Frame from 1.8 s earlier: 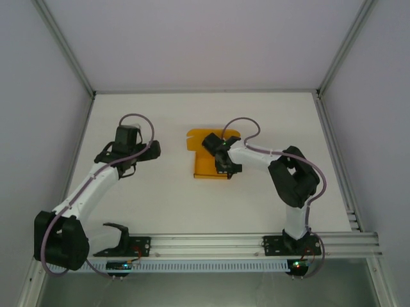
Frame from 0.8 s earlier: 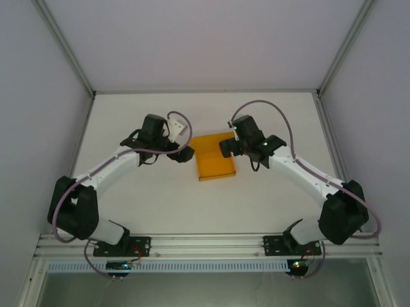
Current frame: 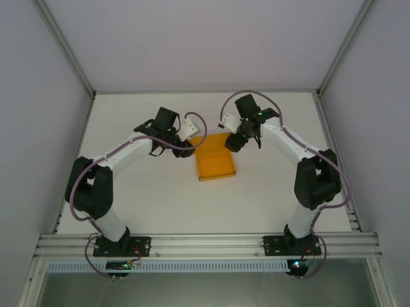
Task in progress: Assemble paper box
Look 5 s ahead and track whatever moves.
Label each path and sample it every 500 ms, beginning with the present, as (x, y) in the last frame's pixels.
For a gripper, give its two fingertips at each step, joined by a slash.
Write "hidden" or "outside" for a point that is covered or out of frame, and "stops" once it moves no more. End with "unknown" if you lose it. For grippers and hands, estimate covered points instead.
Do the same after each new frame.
orange paper box: (215, 156) (215, 154) (211, 144) (209, 142) (207, 142) (206, 141) (204, 143) (202, 148) (200, 152) (197, 154) (196, 153)
robot's left gripper: (191, 142)/(196, 149) (196, 146)/(196, 146) (194, 133)/(194, 133) (195, 132)/(195, 132) (193, 131)/(193, 131) (194, 130)/(195, 130) (192, 139)/(193, 139) (186, 142)/(199, 142) (168, 134)/(188, 130) (174, 145)/(188, 137) (179, 151)/(188, 145)
robot's right gripper: (227, 143)/(235, 130) (232, 139)/(234, 137) (228, 133)/(228, 133) (223, 133)/(224, 133) (218, 131)/(219, 131) (218, 133)/(218, 133) (218, 136)/(218, 136) (216, 139)/(216, 139) (214, 141)/(216, 141) (210, 146)/(213, 145) (210, 153)/(217, 152)

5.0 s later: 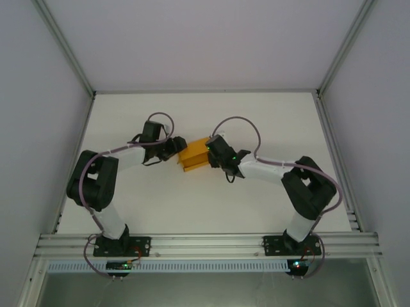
orange paper box: (196, 153) (201, 155) (199, 155) (196, 155) (196, 153) (222, 139) (233, 138) (231, 140) (229, 138) (228, 145) (219, 152)
robot's left gripper: (179, 151)/(188, 145) (183, 152)/(189, 148) (184, 150)/(186, 148) (181, 150)/(183, 148) (179, 150)/(183, 146) (190, 128)/(207, 142) (211, 142)/(220, 165) (212, 135)/(221, 153) (215, 138)/(219, 147) (213, 144)/(217, 152) (199, 148)/(203, 158)
robot's right gripper: (210, 153)/(217, 152) (221, 169)/(236, 166) (218, 151)/(236, 153) (204, 147)/(215, 152) (200, 145)/(205, 148) (227, 128)/(233, 132) (244, 130)/(248, 137) (239, 132)/(243, 140) (236, 129)/(242, 140) (242, 122)/(257, 134) (241, 136)/(262, 134)

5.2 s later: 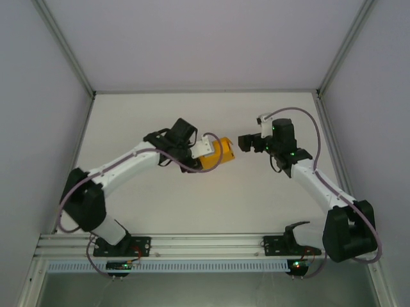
orange paper box: (215, 154) (211, 162) (211, 162) (211, 162) (210, 161) (210, 161) (209, 162) (208, 163) stops
robot's left gripper: (200, 157)/(202, 165) (198, 163)/(200, 172) (199, 163)/(201, 171) (200, 162)/(201, 170) (200, 161)/(202, 170) (199, 160)/(200, 168) (199, 159)/(201, 169) (196, 148)/(204, 168) (181, 151)/(191, 160) (184, 155)/(187, 157) (188, 154)/(188, 154)
robot's right gripper: (239, 135)/(260, 130) (234, 141)/(247, 134) (227, 149)/(234, 143) (225, 151)/(229, 149) (227, 149)/(227, 149) (225, 148)/(225, 148) (224, 149)/(224, 149) (222, 150)/(222, 150) stops

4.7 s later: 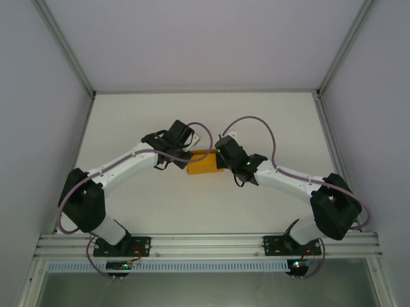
orange paper box: (205, 162) (205, 162) (206, 162) (208, 163) (211, 163) (214, 163) (216, 163) stops
robot's left gripper: (186, 155)/(187, 156) (188, 158)/(188, 158) (190, 157)/(190, 157) (192, 161)/(192, 161) (193, 160)/(194, 160) (197, 157)/(197, 157) (195, 157)/(200, 158) (186, 158)/(205, 164) (188, 159)/(208, 165) (191, 165)/(204, 163) (196, 162)/(203, 160)
robot's right gripper: (221, 151)/(221, 151) (221, 152)/(221, 152) (222, 154)/(222, 154) (223, 155)/(223, 155) (222, 156)/(229, 155) (223, 146)/(238, 144) (225, 147)/(236, 148) (227, 147)/(234, 148) (226, 148)/(233, 149) (226, 150)/(233, 151) (231, 155)/(239, 156)

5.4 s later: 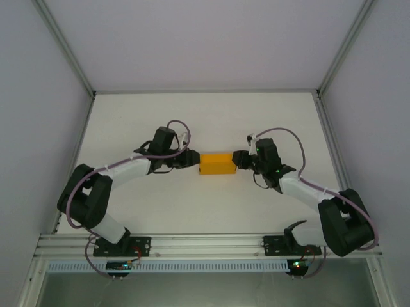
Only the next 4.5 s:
orange paper box: (217, 164) (217, 163) (215, 163) (213, 164) (213, 164) (214, 164) (216, 155) (216, 156) (216, 162) (216, 162)
robot's left gripper: (200, 161)/(203, 160) (201, 160)/(202, 159) (195, 161)/(204, 159) (187, 148)/(205, 147) (155, 148)/(176, 147) (149, 154)/(170, 151) (146, 155)/(168, 151) (144, 156)/(165, 153) (144, 158)/(165, 154) (116, 147)/(139, 141)
robot's right gripper: (231, 154)/(234, 155) (232, 153)/(233, 153) (230, 151)/(235, 150) (220, 149)/(238, 142) (217, 162)/(222, 139) (215, 168)/(215, 149) (213, 158)/(215, 148) (212, 162)/(216, 144) (215, 182)/(217, 159) (244, 142)/(265, 129)

